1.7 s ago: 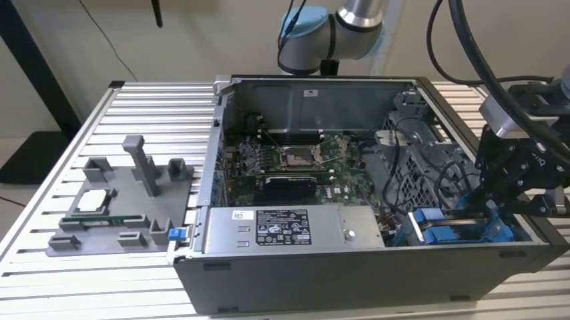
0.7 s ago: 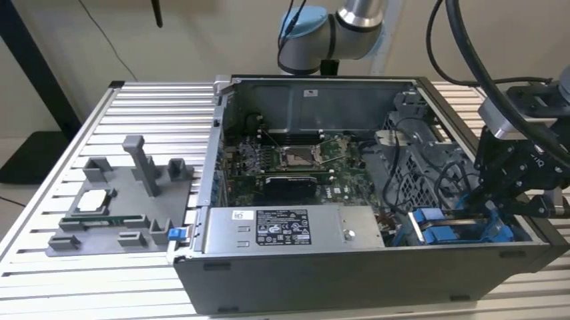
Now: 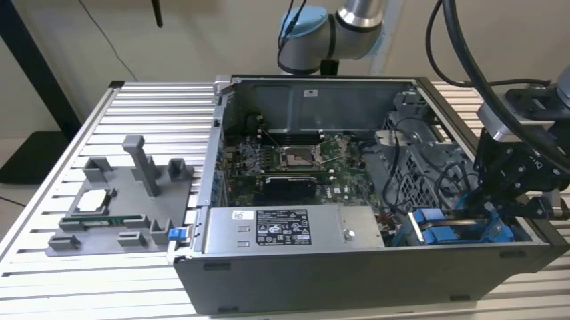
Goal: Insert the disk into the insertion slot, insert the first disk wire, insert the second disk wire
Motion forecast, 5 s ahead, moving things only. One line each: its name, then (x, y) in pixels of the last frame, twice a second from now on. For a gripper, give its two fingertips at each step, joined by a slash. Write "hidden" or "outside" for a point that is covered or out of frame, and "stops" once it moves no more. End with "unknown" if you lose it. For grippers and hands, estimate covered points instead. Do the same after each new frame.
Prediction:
gripper: (478, 204)/(478, 204) (477, 205)/(477, 205) (475, 207)/(475, 207) (471, 169)/(504, 224) (479, 158)/(514, 214) (483, 152)/(519, 209) (488, 152)/(526, 208) (495, 151)/(533, 206) stops

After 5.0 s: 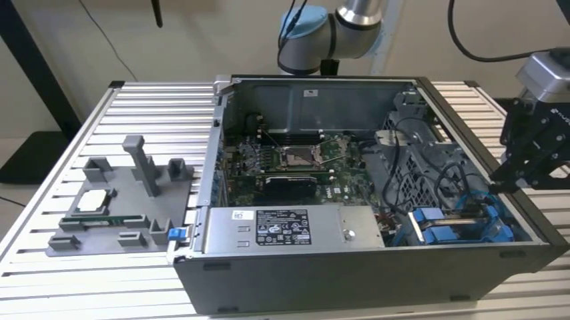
gripper: (493, 150)/(532, 203) (492, 152)/(530, 205) (491, 153)/(529, 206) (490, 154)/(528, 206) (490, 154)/(528, 207) (501, 184)/(501, 184) (501, 183)/(501, 183) (503, 178)/(503, 178) (501, 175)/(501, 175) (497, 173)/(497, 173) (493, 172)/(493, 172)

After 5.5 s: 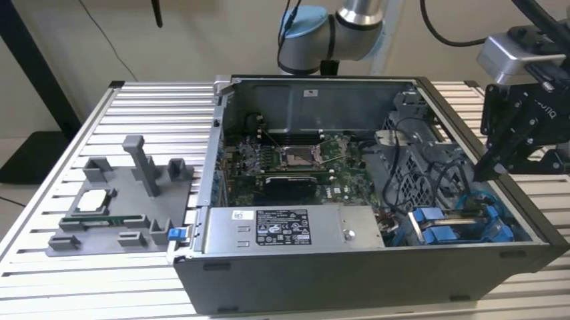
black disk power cable: (445, 168) (441, 167) (437, 168) (434, 169) (432, 172) (431, 174) (432, 177) (433, 179) (434, 180) stops
gripper: (487, 171)/(487, 171) (478, 171)/(478, 171) (469, 171)/(469, 171) (463, 174)/(463, 174) (462, 178)/(462, 178) (461, 184)/(461, 184) (459, 191)/(459, 191) (459, 193)/(459, 193) (461, 196)/(461, 196) (466, 198)/(466, 198) (468, 200)/(468, 200)

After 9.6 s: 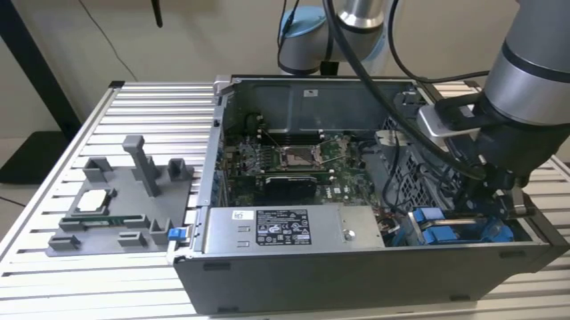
gripper: (467, 203)/(467, 203) (466, 203)/(466, 203) (466, 203)/(466, 203) (466, 203)/(466, 203) (465, 205)/(465, 205) (453, 175)/(484, 230) (459, 166)/(491, 221) (466, 154)/(501, 210) (474, 142)/(512, 198) (475, 140)/(513, 197) (469, 141)/(506, 198)

